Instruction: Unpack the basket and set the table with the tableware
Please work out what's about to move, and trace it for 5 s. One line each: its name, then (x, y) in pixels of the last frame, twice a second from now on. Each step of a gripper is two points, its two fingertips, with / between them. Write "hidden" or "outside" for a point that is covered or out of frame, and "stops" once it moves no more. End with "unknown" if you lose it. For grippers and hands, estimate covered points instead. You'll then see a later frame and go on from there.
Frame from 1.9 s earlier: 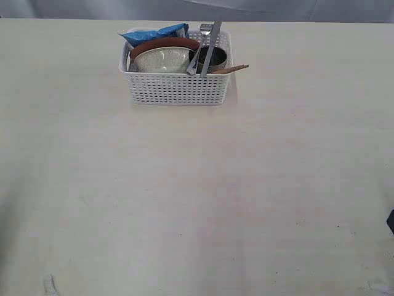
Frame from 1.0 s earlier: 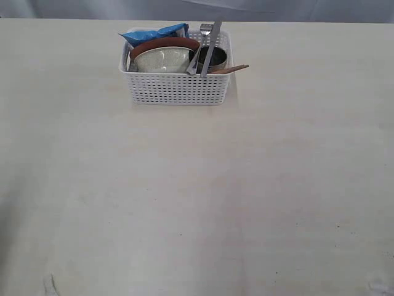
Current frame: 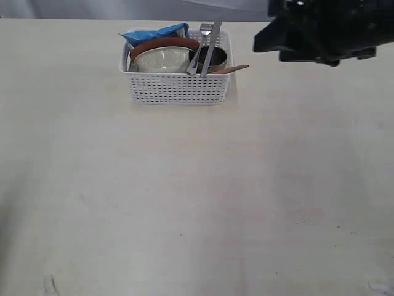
steel table knife: (211, 48) (211, 48) (211, 48) (211, 48) (210, 49) (215, 39) (221, 25) (225, 56) (196, 133) (186, 156) (175, 179)
robot's right gripper: (253, 44)/(279, 54) (197, 37)/(221, 47) (193, 49)/(215, 58) (197, 56)/(218, 62) (205, 55)/(210, 57) (210, 40)/(216, 41) (218, 28)/(222, 28) (227, 56)/(231, 58) (202, 152)/(205, 154) (171, 176)/(174, 178) (165, 194)/(168, 196)

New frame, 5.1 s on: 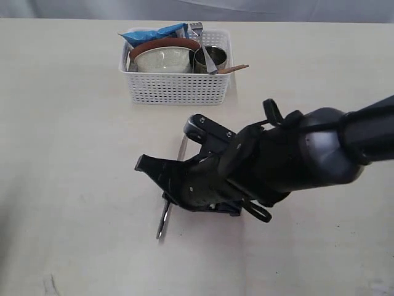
steel table knife: (173, 184) (166, 182) (162, 178) (156, 179) stops
steel fork: (204, 49) (204, 49) (204, 49) (204, 49) (204, 49) (204, 49) (205, 48) (205, 48) (206, 47) (212, 38) (217, 28)
robot's right gripper: (168, 194)/(171, 195) (162, 192)/(165, 193) (158, 190)/(162, 191) (145, 182)/(165, 188) (142, 160)/(163, 166) (192, 53)/(214, 50) (202, 53)/(221, 50) (201, 62)/(218, 58) (205, 67)/(219, 63) (208, 56)/(217, 54) (209, 34)/(219, 33)

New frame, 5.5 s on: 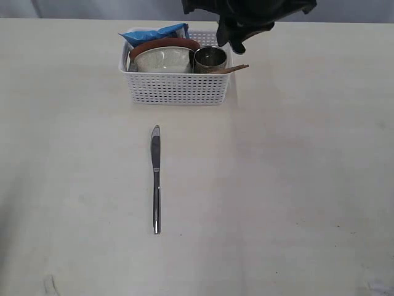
steel fork: (223, 18) (209, 105) (182, 163) (168, 174) (164, 163) (161, 155) (169, 165) (166, 166) (161, 177) (159, 181) (159, 181)
robot's right gripper: (218, 42)/(230, 42) (212, 120)/(224, 121) (191, 186)/(202, 186) (174, 196)/(184, 197) (144, 212)/(154, 212) (169, 172)/(177, 175) (177, 189)/(184, 191) (177, 189)/(184, 191) (174, 180)/(188, 181) (168, 181)/(180, 164) (166, 198)/(177, 179)

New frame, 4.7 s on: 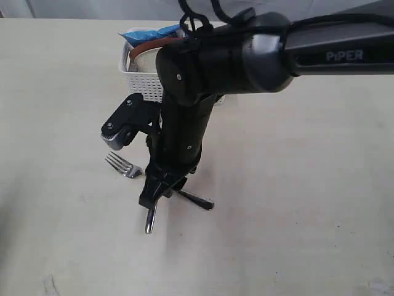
steel fork: (159, 181) (159, 181) (161, 179) (161, 174) (179, 156) (188, 162) (183, 165) (179, 164) (176, 171) (177, 175) (178, 182)
robot's right gripper: (162, 195)/(174, 175) (167, 195)/(178, 176) (172, 196)/(180, 180) (177, 191)/(179, 187) (174, 164)/(178, 160) (195, 175)/(200, 173) (180, 180)/(185, 180) (176, 182)/(181, 182) (171, 189)/(176, 189) (172, 190)/(177, 190) (167, 190)/(182, 190)

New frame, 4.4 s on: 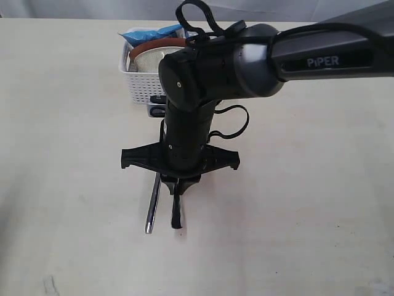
steel table knife: (158, 179) (158, 178) (158, 178) (158, 178) (158, 178) (158, 178) (158, 178) (147, 179) stops
steel fork: (177, 173) (177, 181) (178, 185) (178, 185) (178, 185) (178, 185) (180, 185) (179, 182) (162, 185) (162, 188) (168, 190)
robot's right gripper: (172, 190)/(177, 190) (171, 190)/(178, 190) (163, 190)/(186, 189) (151, 188)/(184, 184) (153, 180)/(188, 174) (174, 176)/(180, 175) (166, 185)/(186, 181) (176, 182)/(179, 181) (155, 182)/(158, 182) (157, 185)/(160, 185) (157, 184)/(171, 184)

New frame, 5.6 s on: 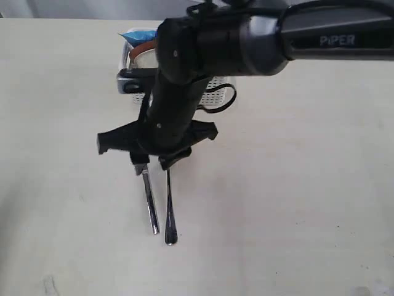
steel table knife: (146, 181) (145, 181) (142, 182) (139, 186) (139, 186) (139, 186) (139, 184) (142, 189) (144, 194) (147, 193) (150, 192)
robot's right gripper: (134, 173)/(161, 168) (135, 201)/(160, 193) (146, 198)/(146, 197) (134, 193)/(134, 193) (119, 192)/(144, 187) (127, 192)/(149, 185) (134, 194)/(140, 192) (139, 192)/(146, 192) (137, 193)/(144, 193) (147, 194)/(154, 193) (146, 193)/(153, 192)

